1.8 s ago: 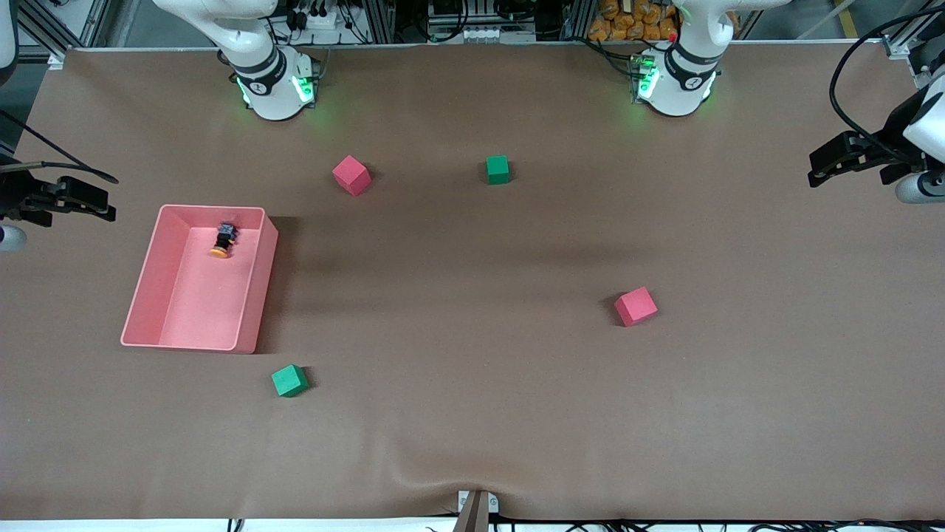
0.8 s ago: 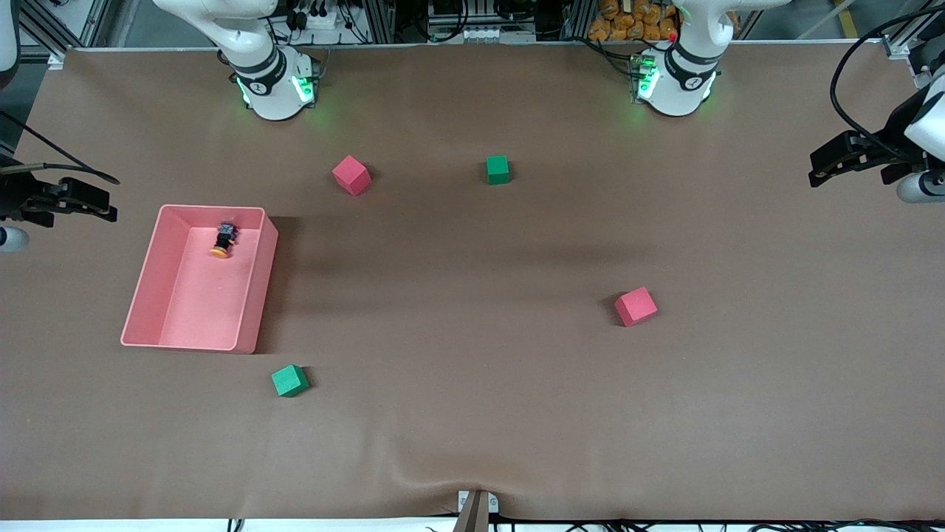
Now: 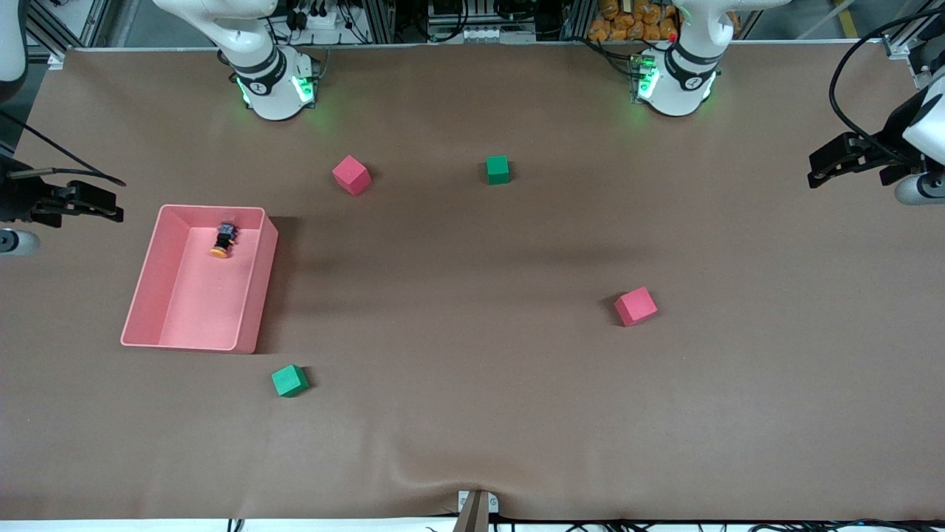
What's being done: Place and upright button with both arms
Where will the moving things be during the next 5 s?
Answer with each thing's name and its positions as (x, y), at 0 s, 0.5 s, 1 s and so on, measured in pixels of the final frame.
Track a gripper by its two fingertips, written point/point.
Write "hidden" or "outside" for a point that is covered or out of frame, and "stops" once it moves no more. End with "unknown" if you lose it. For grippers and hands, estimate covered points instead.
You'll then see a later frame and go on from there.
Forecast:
black push button with orange cap: (224, 239) (224, 239) (224, 239) (224, 239) (224, 239) (224, 239) (224, 239) (224, 239) (223, 238) (215, 238) (207, 250)
robot's left gripper: (813, 183)/(880, 179) (812, 184)/(878, 181) (809, 187)/(875, 183) (807, 188)/(873, 185) (804, 188)/(870, 186) (801, 189)/(866, 187) (798, 190)/(863, 189) (796, 190)/(861, 189) (793, 192)/(858, 191) stops
robot's right gripper: (63, 221)/(120, 216) (111, 242)/(160, 238) (164, 239)/(204, 235) (191, 239)/(227, 234) (192, 238)/(227, 234) (199, 240)/(233, 237) (205, 238)/(238, 235) (210, 236)/(237, 233) (217, 232)/(232, 230) (215, 226)/(230, 224) (193, 239)/(210, 236)

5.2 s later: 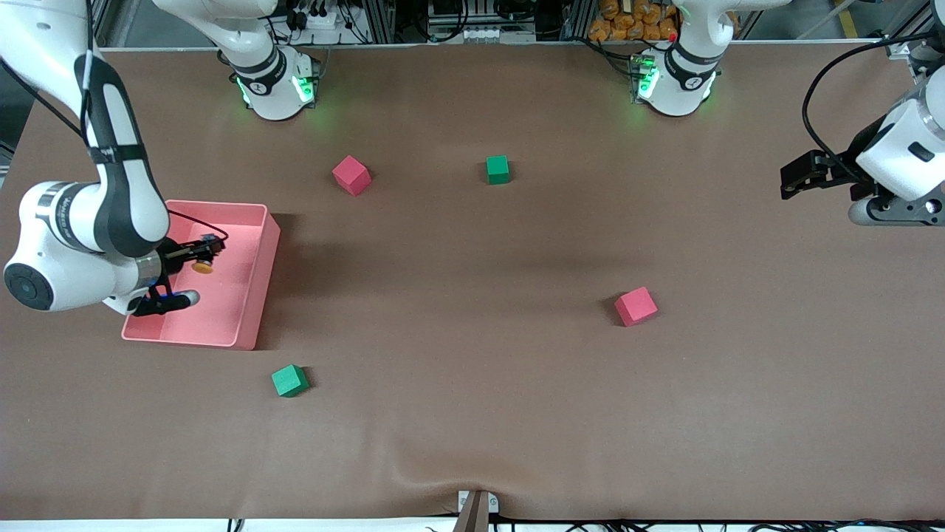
black push button with orange cap: (204, 256) (286, 254) (386, 228) (433, 236) (455, 244) stops
robot's left gripper: (785, 195)/(850, 195) (780, 213)/(843, 213) (772, 231)/(831, 230) (772, 244)/(828, 242) (763, 249)/(817, 248) (739, 275)/(790, 274) (690, 279)/(740, 280) (650, 275)/(699, 273) (633, 283)/(681, 281) (580, 271)/(626, 271) (527, 279)/(570, 278)
robot's right gripper: (204, 246)/(221, 243) (280, 250)/(297, 241) (378, 227)/(394, 216) (426, 224)/(444, 221) (450, 234)/(467, 232) (452, 240)/(469, 238) (453, 243)/(471, 242) (449, 259)/(484, 256) (429, 263)/(469, 259) (337, 260)/(383, 250) (211, 254)/(259, 245)

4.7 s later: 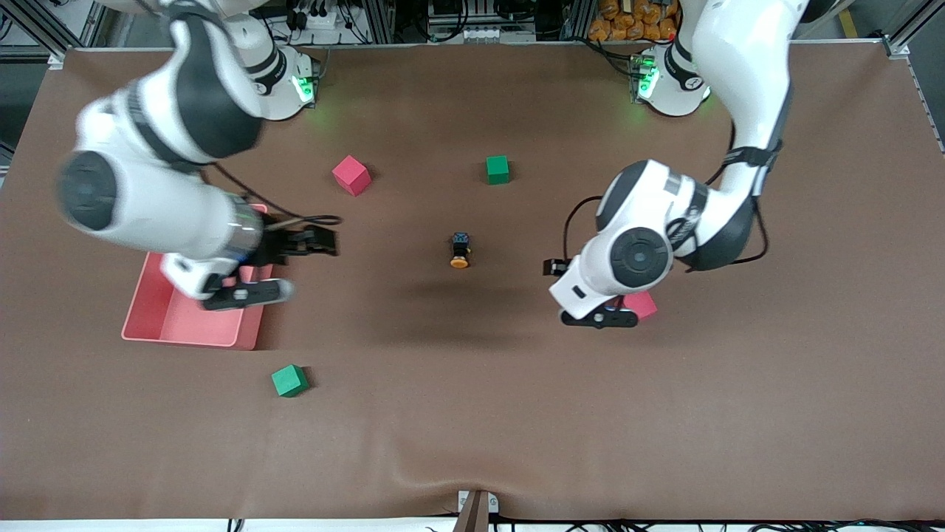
robot's left gripper: (557, 271)/(603, 272) (504, 275)/(545, 273) (470, 257)/(507, 256) (451, 253)/(484, 253) (445, 249)/(470, 249) (445, 247)/(470, 248) (449, 242)/(472, 243) stops
robot's right gripper: (289, 259)/(336, 249) (169, 254)/(219, 244) (76, 247)/(139, 237) (49, 237)/(113, 230) (61, 230)/(120, 225) (53, 206)/(112, 203) (54, 200)/(110, 198) (53, 203)/(109, 200) (47, 212)/(105, 210) (42, 215)/(101, 212) (36, 216)/(96, 213)

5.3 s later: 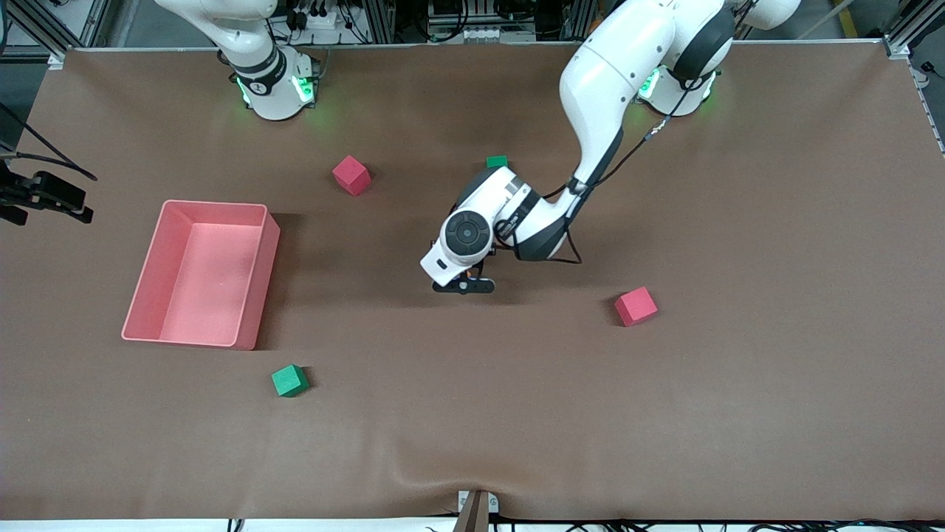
black push button with orange cap: hidden hidden (492, 335) (499, 345) (508, 353) (510, 357) (505, 354) (494, 339) (484, 317) (482, 307) (483, 305)
robot's left gripper: (453, 253)/(470, 253) (460, 291)/(478, 286) (471, 330)/(489, 322) (480, 341)/(497, 333) (490, 350)/(507, 342) (497, 357)/(514, 350) (493, 354)/(509, 347) (483, 341)/(500, 335) (471, 322)/(487, 314) (474, 312)/(489, 305) (474, 311)/(490, 305)
robot's right gripper: (26, 220)/(87, 218) (6, 219)/(70, 218) outside/(52, 217) (15, 207)/(75, 205) stops

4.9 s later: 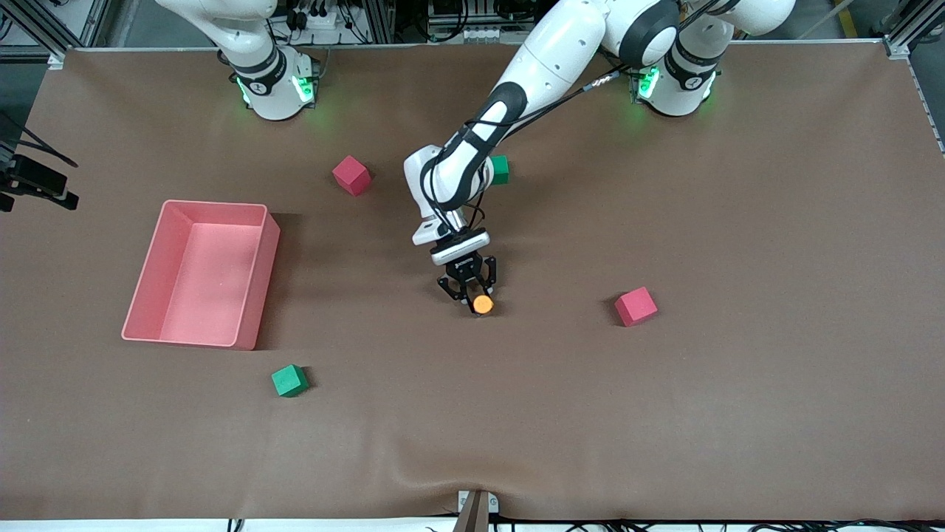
robot's left gripper: (474, 311)/(490, 305) (457, 304)/(490, 290) (432, 282)/(466, 265) (422, 260)/(458, 238) (503, 285)/(538, 250) (665, 324)/(700, 284) (758, 309)/(797, 271) (860, 264)/(914, 235) (873, 228)/(937, 207) (855, 225)/(919, 208) (842, 211)/(905, 196)

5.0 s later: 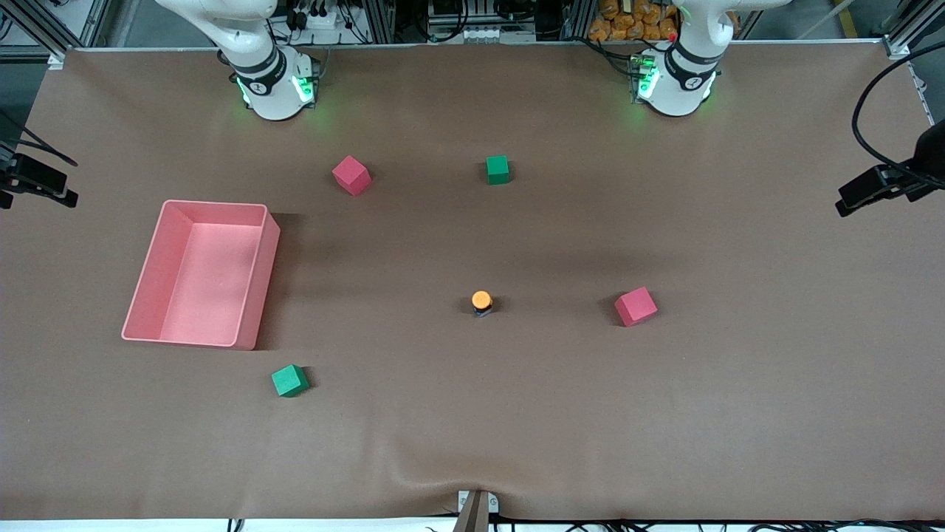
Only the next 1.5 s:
robot's left gripper: (843, 211)/(906, 196) (820, 190)/(882, 177) (804, 180)/(869, 172) (810, 170)/(876, 169)

